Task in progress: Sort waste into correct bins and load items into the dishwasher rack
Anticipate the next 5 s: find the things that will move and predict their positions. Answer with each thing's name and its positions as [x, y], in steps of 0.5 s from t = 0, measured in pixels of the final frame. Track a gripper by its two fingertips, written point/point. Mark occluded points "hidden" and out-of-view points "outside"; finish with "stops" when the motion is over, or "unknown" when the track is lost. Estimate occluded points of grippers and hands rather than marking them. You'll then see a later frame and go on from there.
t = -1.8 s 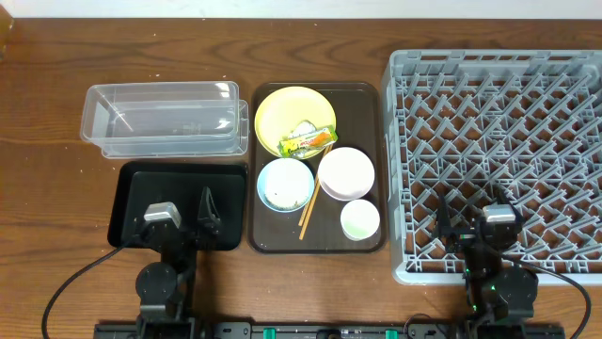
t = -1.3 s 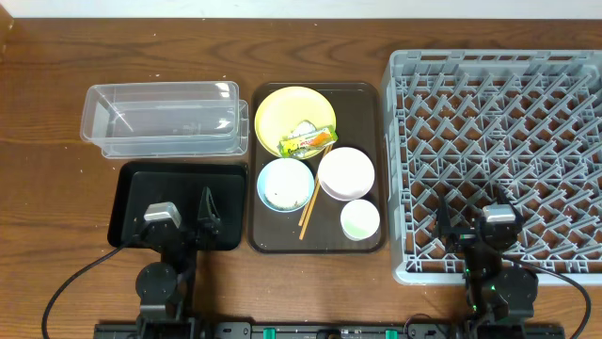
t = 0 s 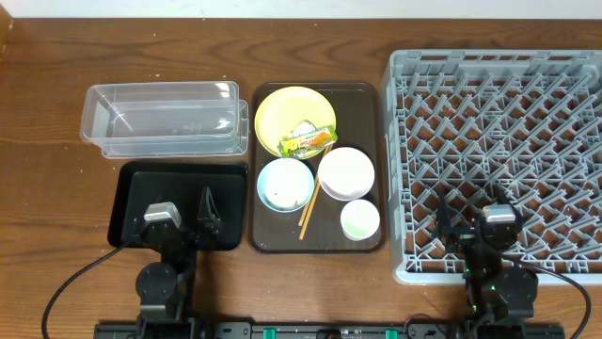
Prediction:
yellow-green snack wrapper: [308, 142] [308, 142] [308, 142] [308, 142] [308, 142] [308, 142] [308, 142] [309, 142] [310, 131] [291, 98] [220, 118]
robot's left gripper: [163, 197]/[206, 190] [163, 197]/[206, 190] [162, 200]/[206, 191] [170, 164]/[216, 157] [212, 108]/[255, 116] [264, 115]/[298, 137] [272, 122]/[302, 142] [282, 132]/[304, 147] [297, 146]/[298, 146] [260, 102]/[261, 102] [180, 111]/[191, 105]
robot's right gripper: [441, 194]/[495, 190] [441, 194]/[494, 191] [446, 192]/[500, 190] [450, 183]/[506, 182] [449, 185]/[504, 183] [448, 189]/[504, 188] stops

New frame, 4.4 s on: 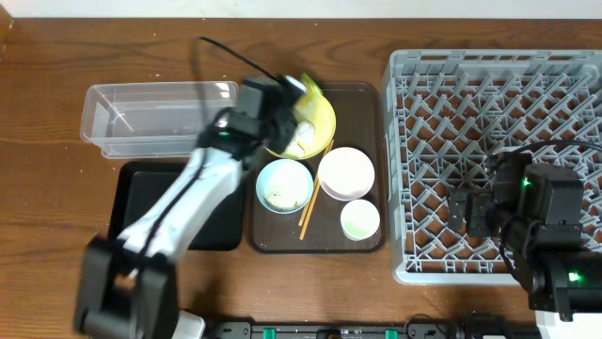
yellow-green snack wrapper: [306, 94] [234, 114] [196, 125] stops
crumpled white tissue: [299, 138] [299, 138] [299, 138] [299, 138] hidden hidden hidden hidden hidden [201, 119] [201, 119]
robot's left gripper: [280, 114]/[281, 115] [186, 107]/[188, 105] [191, 101]/[207, 91] [282, 115]/[300, 120] [296, 132]/[307, 137] [296, 115]/[297, 115] [219, 84]/[220, 84] [181, 104]/[203, 91] [255, 148]/[280, 147] [296, 184]/[314, 189] [302, 201]/[312, 205]

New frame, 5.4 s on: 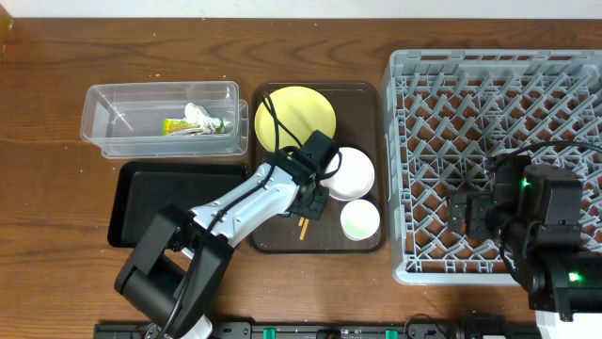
light blue bowl: [284, 186] hidden [239, 176] [226, 185] [222, 182] [214, 181] [206, 181] [204, 180] [204, 180] [214, 176] [259, 186]
white rice: hidden hidden [239, 183] [218, 197] [206, 209] [208, 208] stops
robot's left gripper: [303, 204]/[308, 206] [301, 205]/[302, 206] [266, 178]/[267, 178] [238, 177]/[239, 177] [221, 168]/[221, 168] [219, 165]/[218, 165] [198, 164]/[198, 163] [198, 164]/[197, 163] [201, 164]/[201, 164] [213, 162]/[213, 162] [282, 187]/[282, 187]

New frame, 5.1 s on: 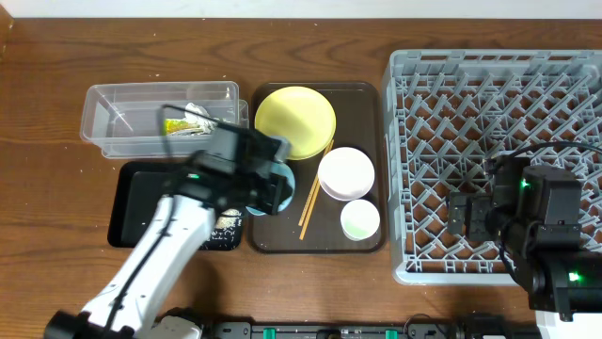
pale green cup: [359, 219] [359, 219] [359, 219] [357, 223] [341, 193] [346, 158] [364, 166] [372, 171] [374, 169] [375, 168] [404, 166]
robot's left gripper: [290, 192]/[291, 192] [294, 203]/[304, 208] [314, 178]/[334, 191] [343, 222]/[348, 226] [329, 191]/[330, 191] [332, 144]/[333, 144] [355, 171]/[356, 171] [360, 171]/[360, 171] [362, 174]/[363, 173] [360, 175]/[365, 173] [294, 173]/[315, 169]
robot's right gripper: [447, 196]/[502, 195] [447, 196]/[502, 195] [447, 196]/[502, 195] [447, 197]/[502, 195] [452, 193]/[508, 194] [397, 203]/[433, 187] [377, 189]/[392, 163] [377, 190]/[385, 163] [379, 187]/[383, 165] [379, 184]/[383, 168] [404, 181]/[424, 175]

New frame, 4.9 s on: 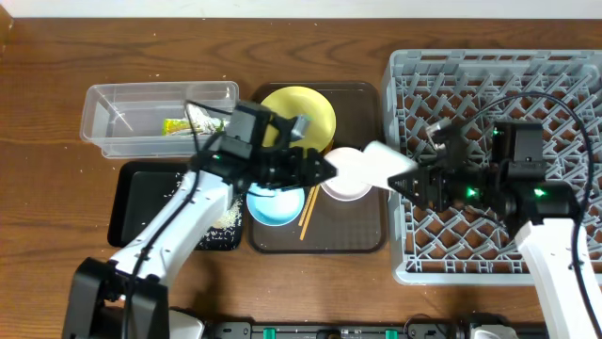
pale green cup: [388, 167] [467, 171] [482, 190] [498, 209] [508, 220] [510, 219] [510, 219] [510, 219] [510, 219] hidden hidden
pale pink bowl: [346, 173] [346, 173] [346, 173] [346, 173] [346, 173] [346, 173] [346, 173] [344, 176] [340, 180] [347, 163] [389, 126]
robot's left gripper: [317, 175]/[335, 172] [219, 163]/[246, 159] [197, 166]/[226, 160] [197, 166]/[225, 160] [194, 172]/[227, 165] [195, 181]/[228, 173] [198, 189]/[230, 181] stops
robot's right gripper: [392, 180]/[408, 172] [463, 185]/[493, 188] [503, 208]/[533, 220] [504, 219]/[532, 232] [483, 208]/[531, 232] [402, 135]/[441, 127] [337, 152]/[369, 135] [352, 168]/[366, 162] [362, 170]/[362, 170] [366, 168]/[366, 168] [430, 77]/[430, 77]

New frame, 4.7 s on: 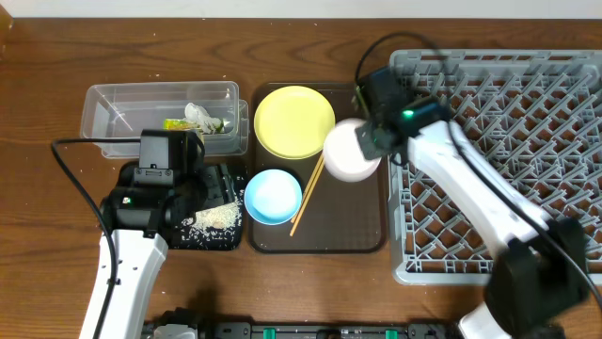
light blue bowl: [273, 197] [273, 197] [273, 197] [273, 197] [273, 197] [276, 197] [280, 197] [328, 175] [442, 120] [530, 77] [519, 85]
pale pink bowl: [353, 151] [414, 110] [464, 75] [447, 80] hidden hidden hidden [414, 111] stops
wooden chopstick: [312, 188] [312, 188] [312, 188] [312, 188] [312, 188] [314, 189] [318, 190] [324, 192] [334, 196] [342, 199] [343, 199]
robot's left gripper: [198, 189]/[230, 181] [198, 189]/[230, 180] [198, 188]/[231, 180] [198, 187]/[231, 179] [198, 187]/[231, 179] [174, 200]/[207, 187] [169, 201]/[203, 186] stops
robot's right gripper: [380, 137]/[380, 137] [467, 55]/[467, 55] [475, 73]/[475, 73] [451, 91]/[451, 91] [409, 104]/[441, 100] [323, 143]/[349, 135] [298, 191]/[307, 188] [330, 163]/[330, 163] [468, 79]/[468, 79] [542, 83]/[542, 83] [522, 94]/[522, 94]

